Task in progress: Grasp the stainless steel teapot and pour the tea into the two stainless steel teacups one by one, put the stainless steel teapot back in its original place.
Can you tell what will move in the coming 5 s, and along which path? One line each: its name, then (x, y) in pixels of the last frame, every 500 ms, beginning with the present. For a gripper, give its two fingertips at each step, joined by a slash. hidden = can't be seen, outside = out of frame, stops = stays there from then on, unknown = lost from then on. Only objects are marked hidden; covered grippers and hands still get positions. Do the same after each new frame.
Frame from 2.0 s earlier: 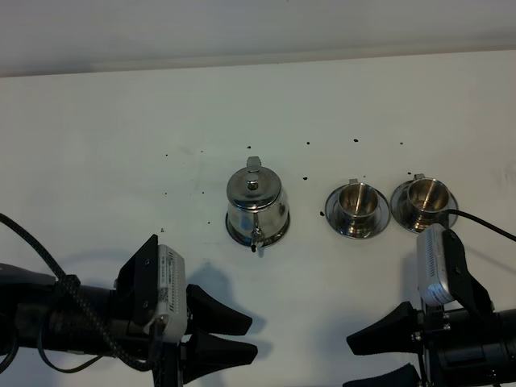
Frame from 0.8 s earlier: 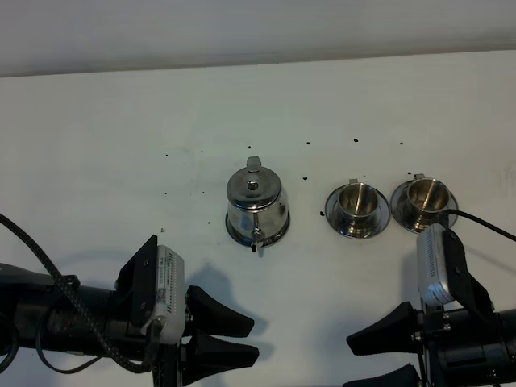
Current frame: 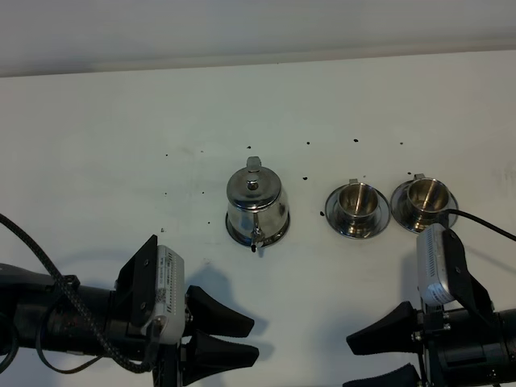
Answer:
left gripper: (252, 327)/(257, 354) (253, 327)/(258, 355) (257, 306)/(264, 331) (267, 253)/(277, 274) (265, 203)/(277, 220) (249, 179)/(257, 188) (236, 171)/(244, 177) (229, 172)/(238, 177) (222, 173)/(232, 177) (221, 154)/(241, 159) (222, 139)/(247, 143)
right gripper: (348, 343)/(343, 385) (348, 343)/(343, 385) (339, 319)/(335, 368) (368, 283)/(353, 329) (417, 276)/(393, 315) outside outside outside outside outside outside

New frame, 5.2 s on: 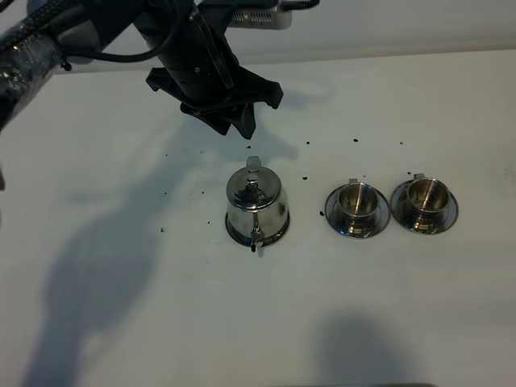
stainless steel teapot: (256, 204) (256, 204) (256, 204) (256, 204) (256, 204) (256, 204) (255, 204) (253, 205) (251, 206) (248, 206) (246, 207)
round steel teapot saucer: (257, 219) (257, 219) (257, 219) (257, 219) (257, 219) (257, 219) (256, 219) (254, 220) (252, 222) (249, 223) (248, 223)
left gripper: (224, 134)/(248, 138) (235, 142)/(260, 145) (244, 148)/(272, 151) (245, 154)/(273, 158) (243, 156)/(270, 160) (240, 159)/(267, 164) (229, 162)/(257, 167) (216, 163)/(244, 168) (202, 164)/(231, 168) (197, 173)/(225, 176) (182, 180)/(211, 184)

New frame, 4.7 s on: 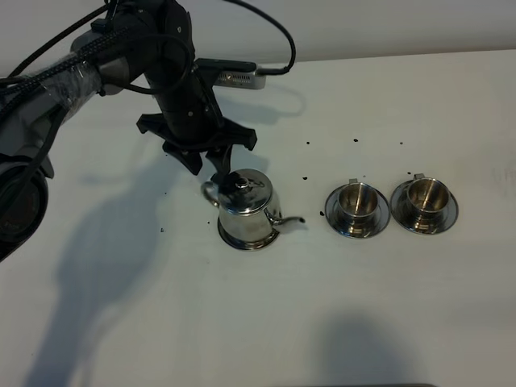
left gripper: (196, 174)/(224, 177) (172, 182)/(200, 188) (167, 135)/(191, 148) (172, 170)/(187, 182) (159, 187)/(168, 201) (171, 194)/(178, 210) (178, 199)/(183, 216) (178, 199)/(182, 217) (178, 200)/(180, 217) (184, 201)/(186, 219) (194, 204)/(197, 222)

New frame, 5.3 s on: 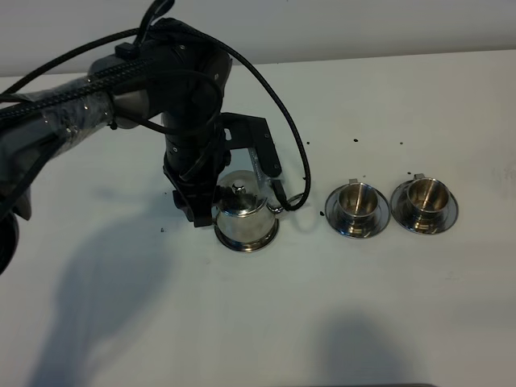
stainless steel teapot: (244, 208) (248, 206) (252, 204) (255, 202) (258, 201) (257, 201) (251, 197) (251, 189) (266, 172) (282, 158) (287, 147)
round steel teapot saucer: (247, 224) (250, 222) (253, 220) (255, 219) stops
left gripper: (199, 206)/(203, 224) (206, 206)/(211, 224) (213, 204)/(218, 222) (215, 206)/(218, 220) (216, 208)/(218, 216) (216, 208)/(218, 215) (212, 202)/(214, 209) (212, 193)/(213, 201) (228, 177)/(230, 184) (246, 161)/(247, 167) (250, 147)/(251, 153)

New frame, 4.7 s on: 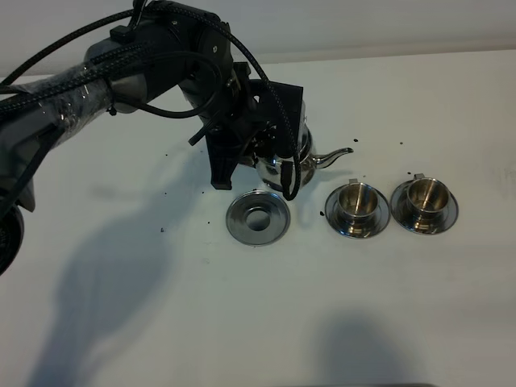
stainless steel teapot: (285, 155) (287, 142) (296, 125) (319, 121) (337, 120) (350, 124) (363, 130) (371, 130) (378, 129) (388, 126) (399, 125)
left gripper: (248, 156)/(249, 162) (251, 140)/(252, 146) (261, 121)/(261, 127) (286, 114)/(285, 120) (304, 109)/(304, 115) (320, 110)/(318, 116) (335, 112)/(332, 117) (346, 109)/(343, 115) (357, 104)/(354, 109) (372, 97)/(368, 102) (385, 94)/(381, 98)

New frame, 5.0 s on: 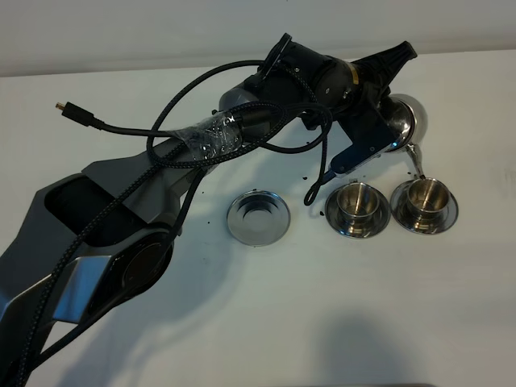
stainless steel teapot: (398, 125) (402, 123) (409, 119) (412, 117) (415, 111) (417, 108) (417, 106) (412, 113) (401, 122) (390, 119) (382, 107)
left gripper: (385, 94)/(381, 98) (390, 91)/(386, 95) (399, 86)/(394, 89) (404, 84)/(399, 87) (407, 78)/(402, 81) (409, 75)/(404, 78) (409, 73)/(405, 76) (403, 80)/(398, 83) (387, 91)/(383, 95) (370, 93)/(367, 98) (353, 89)/(351, 94)

